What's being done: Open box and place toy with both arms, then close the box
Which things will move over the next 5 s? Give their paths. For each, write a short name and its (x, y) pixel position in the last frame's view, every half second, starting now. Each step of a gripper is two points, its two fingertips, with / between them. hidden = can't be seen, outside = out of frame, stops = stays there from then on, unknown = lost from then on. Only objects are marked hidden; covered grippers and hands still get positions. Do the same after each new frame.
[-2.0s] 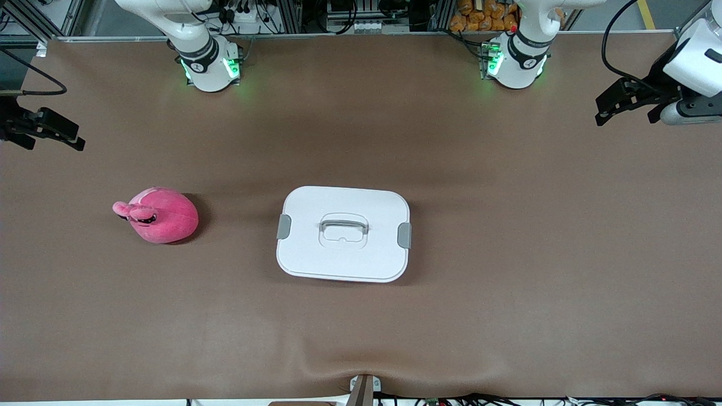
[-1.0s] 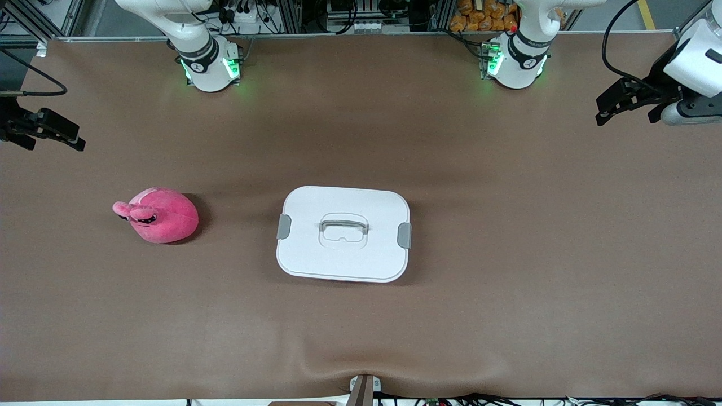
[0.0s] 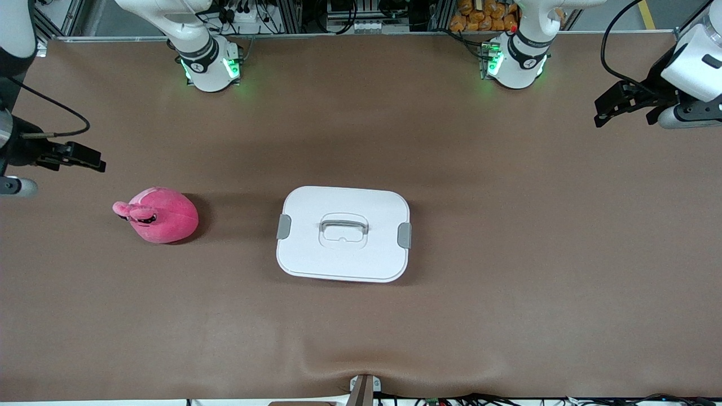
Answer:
robot's left gripper: (598, 124)/(646, 121) (594, 127)/(641, 123) (574, 133)/(618, 128) (552, 141)/(595, 133) (525, 149)/(567, 138) (498, 157)/(536, 143) (464, 170)/(497, 150) (437, 181)/(464, 155) (413, 190)/(434, 160) (394, 201)/(406, 169) (379, 211)/(385, 177)
robot's right gripper: (61, 167)/(103, 168) (66, 173)/(107, 175) (64, 178)/(105, 180) stops

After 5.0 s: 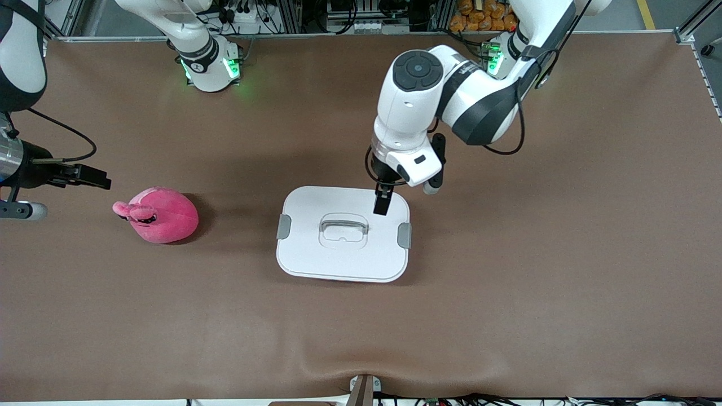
robot's left gripper: (377, 211)/(382, 178) (361, 220)/(361, 188) (352, 221)/(351, 191) (347, 225)/(347, 198) (344, 227)/(344, 204) (343, 229)/(343, 209) (343, 232)/(343, 212) (341, 230)/(341, 213) (341, 229)/(341, 216) (342, 227)/(342, 219) (342, 225)/(342, 223)

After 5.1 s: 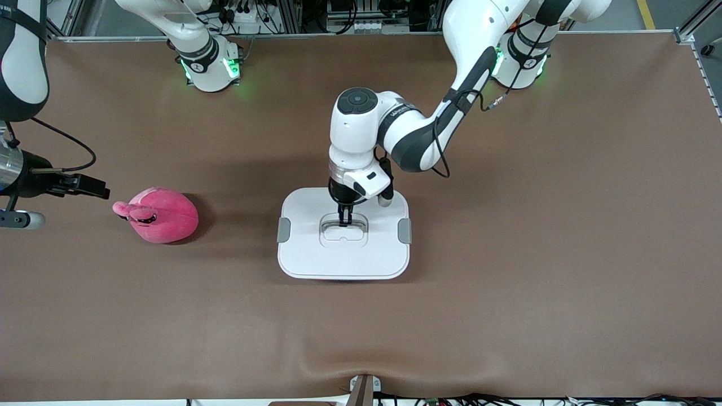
white box lid with grey handle: (344, 233) (344, 233) (343, 234) (344, 232) (349, 228) (397, 232) (442, 219) (483, 208) (520, 201) (534, 198) (540, 196)
pink plush toy: (159, 215) (159, 215) (159, 215) (159, 215) (159, 215) (159, 215) (159, 215) (159, 215) (163, 219) (188, 216) (220, 211)
robot's left gripper: (342, 225)/(342, 223) (342, 225)/(342, 223) (341, 225)/(341, 223) (339, 225)/(339, 223) (347, 218)/(348, 216) (392, 221)/(393, 219) (439, 209)/(440, 207) (480, 197)/(481, 195) (518, 192)/(520, 190) (543, 192)/(545, 190) (540, 189)/(542, 187)
robot's right gripper: (65, 192)/(106, 194) (66, 193)/(107, 195) (66, 194)/(107, 196) (84, 201)/(123, 201) (115, 216)/(151, 206) (130, 234)/(157, 212) (132, 233)/(153, 207) (137, 225)/(154, 201) (144, 218)/(149, 211) (156, 218)/(160, 215) (202, 201)/(206, 200)

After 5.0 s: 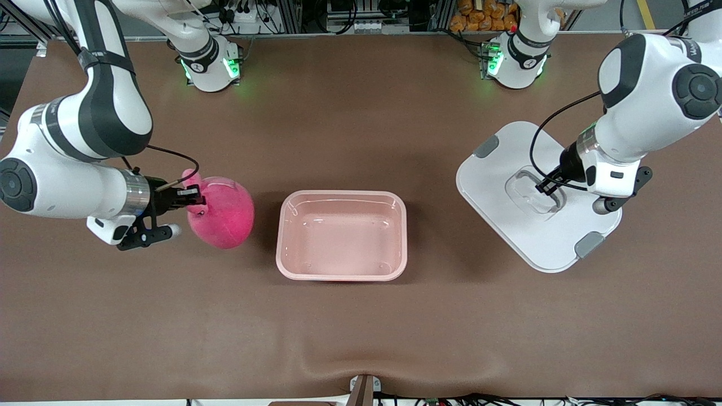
white box lid with grey handle: (539, 196) (548, 194) (552, 193) stops
pink plush toy: (219, 211) (250, 207) (273, 217) (293, 221) (305, 224) (313, 227) (313, 232) (317, 236) (326, 237) (338, 239) (350, 240)
robot's left gripper: (540, 189)/(542, 188) (549, 187)/(551, 185) (554, 186)/(556, 184) stops
robot's right gripper: (200, 201)/(204, 200) (229, 196)/(234, 196) (259, 205)/(264, 205) (279, 208)/(283, 208) (292, 213)/(296, 213) (301, 214)/(305, 214) (302, 220)/(306, 221) (304, 226)/(308, 226) (324, 224)/(328, 224) (349, 228)/(353, 228) (362, 235)/(367, 234)

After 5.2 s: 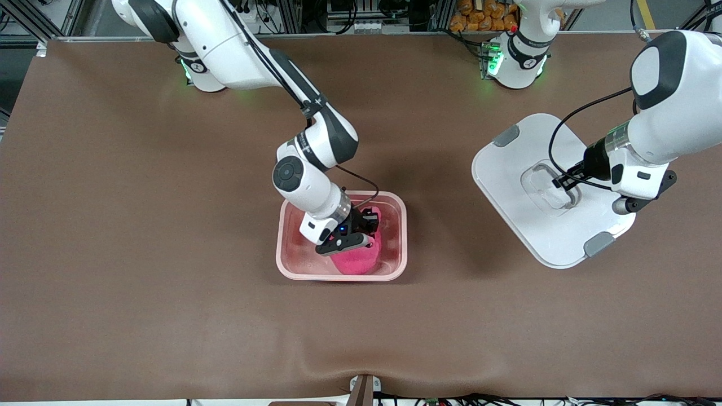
white box lid with grey handle: (554, 191) (554, 191) (554, 191) (553, 189) (555, 187) (558, 186) (556, 185) (534, 186) (493, 187) (453, 198) (420, 213)
robot's left gripper: (556, 184)/(558, 183) (556, 184)/(558, 183) (556, 185)/(558, 184) (557, 182)/(559, 181) (559, 180)/(561, 178) (560, 179)/(563, 178) (562, 179)/(564, 178) (547, 176)/(549, 174) (501, 180)/(502, 178) (459, 191)/(460, 189) (425, 205)/(426, 202)
robot's right gripper: (366, 238)/(372, 236) (366, 238)/(386, 232) (352, 246)/(382, 238) (360, 243)/(389, 235) (367, 240)/(396, 232) (385, 232)/(414, 226) (388, 238)/(417, 233) (330, 241)/(358, 240) (260, 217)/(283, 216) (162, 183)/(192, 180) (88, 160)/(126, 157)

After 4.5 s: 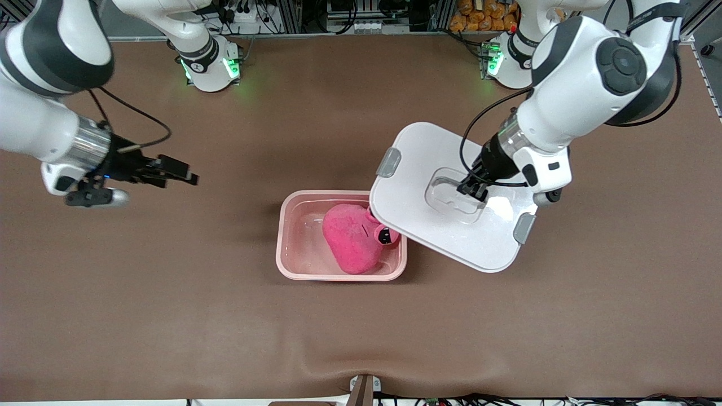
white box lid with grey handle: (453, 197) (421, 212) (390, 225) (374, 227) (358, 229) (346, 232) (344, 234) stops
robot's left gripper: (460, 191)/(461, 189) (426, 205)/(427, 202) (391, 215)/(391, 213) (362, 221)/(362, 219) (350, 221)/(350, 219) (343, 221)/(343, 219) (340, 223)/(341, 221) stops
robot's right gripper: (165, 183)/(194, 181) (89, 161)/(127, 158) (49, 134)/(94, 132) (40, 128)/(87, 127) (35, 141)/(82, 141) (38, 141)/(84, 143) stops

